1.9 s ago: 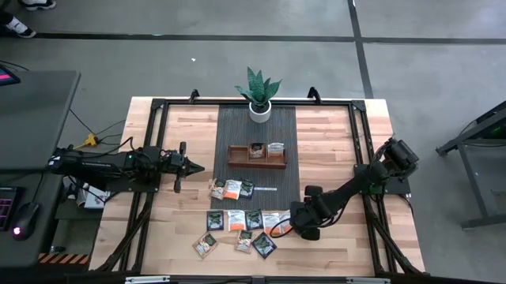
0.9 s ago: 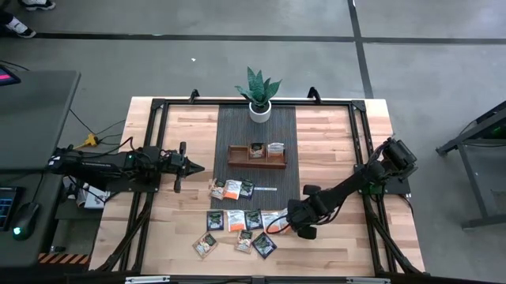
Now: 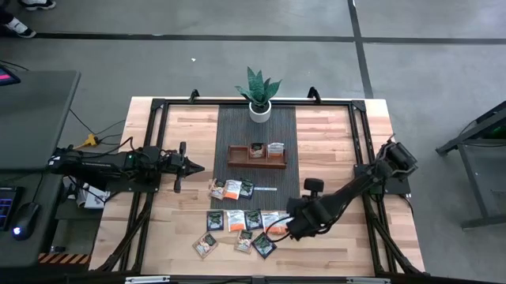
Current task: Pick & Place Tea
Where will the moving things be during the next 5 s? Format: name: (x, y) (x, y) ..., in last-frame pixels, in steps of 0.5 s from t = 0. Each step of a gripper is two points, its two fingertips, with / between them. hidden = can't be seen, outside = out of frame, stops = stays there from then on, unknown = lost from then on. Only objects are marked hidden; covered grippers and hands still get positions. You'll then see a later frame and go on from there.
dark green tea packet: hidden hidden (248, 158) (243, 154) (238, 151) stops
robot's right gripper: (303, 202)/(303, 202) (277, 175)/(277, 175) (259, 157)/(259, 157) (249, 148)/(249, 148) (243, 146)/(243, 146) (243, 145)/(243, 145) (246, 144)/(246, 144) (245, 149)/(246, 145) (244, 154)/(245, 147) (245, 160)/(246, 153) (248, 183)/(249, 176)

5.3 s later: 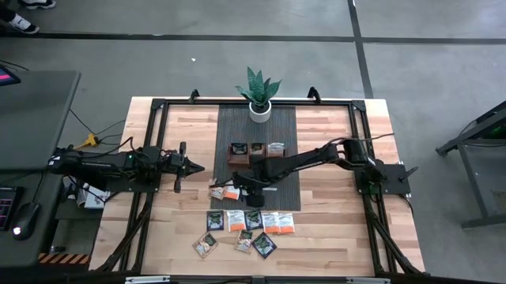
robot's right gripper: (250, 187)/(250, 179) (250, 185)/(251, 176) (251, 186)/(252, 177) (252, 189)/(253, 180) (252, 192)/(254, 183) (253, 191)/(254, 186) (253, 188)/(253, 188) (252, 185)/(252, 185) (252, 178)/(252, 178) (249, 169)/(249, 169) (248, 152)/(248, 152)

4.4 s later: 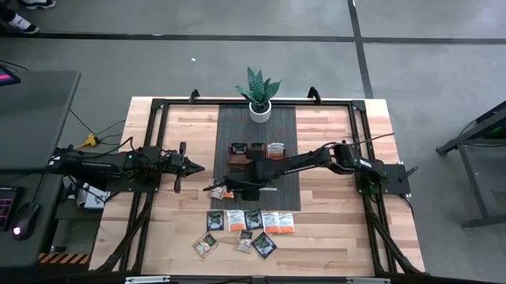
robot's right gripper: (249, 171)/(249, 171) (248, 155)/(248, 155) (246, 145)/(246, 145) (244, 143)/(244, 143) (244, 143)/(244, 143) (243, 145)/(243, 145) (243, 144)/(243, 144) (241, 144)/(241, 144) (241, 148)/(241, 148) (241, 149)/(241, 143) (239, 170)/(239, 162)

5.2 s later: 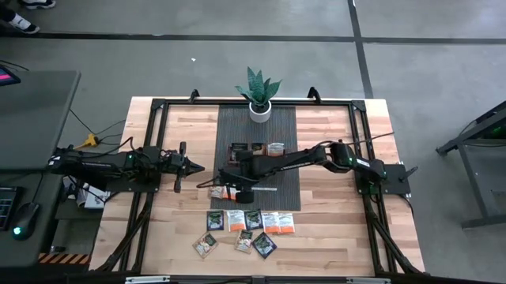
white and orange tea packet: (232, 190) (232, 190) (231, 189) (230, 188) (231, 186) (238, 177) (244, 168) (252, 159) (261, 156) (270, 153) (276, 151)
robot's right gripper: (238, 182)/(239, 175) (238, 186)/(238, 178) (237, 189)/(238, 181) (238, 190)/(239, 184) (239, 187)/(240, 186) (241, 184)/(241, 184) (247, 170)/(247, 170) (259, 155)/(259, 155) (276, 143)/(276, 143) (283, 148)/(283, 148) (283, 148)/(283, 148)

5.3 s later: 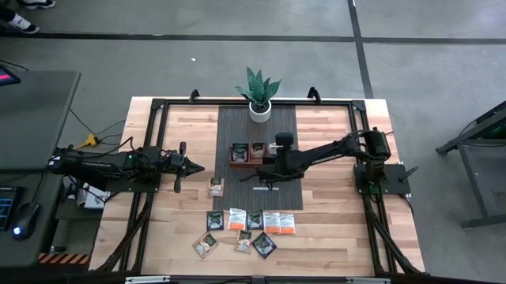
robot's right gripper: (282, 148)/(282, 148) (282, 149)/(282, 146) (278, 146)/(278, 140) (266, 165)/(266, 158) (270, 186)/(269, 178) (282, 208)/(281, 200) (288, 217)/(288, 209) (289, 222)/(288, 214) (288, 221)/(288, 213) (289, 218)/(289, 216) (287, 218)/(287, 218)

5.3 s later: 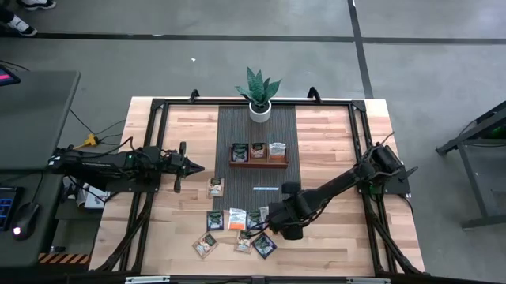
white and orange tea packet: hidden (274, 189) (274, 161) (276, 153) stops
robot's right gripper: (286, 211)/(286, 211) (281, 189)/(281, 189) (278, 157)/(278, 157) (281, 147)/(281, 147) (283, 148)/(283, 148) (282, 151)/(283, 147) (282, 153)/(282, 148) (282, 167)/(283, 162) (277, 200)/(277, 194) (270, 210)/(269, 204) (268, 210)/(266, 205)

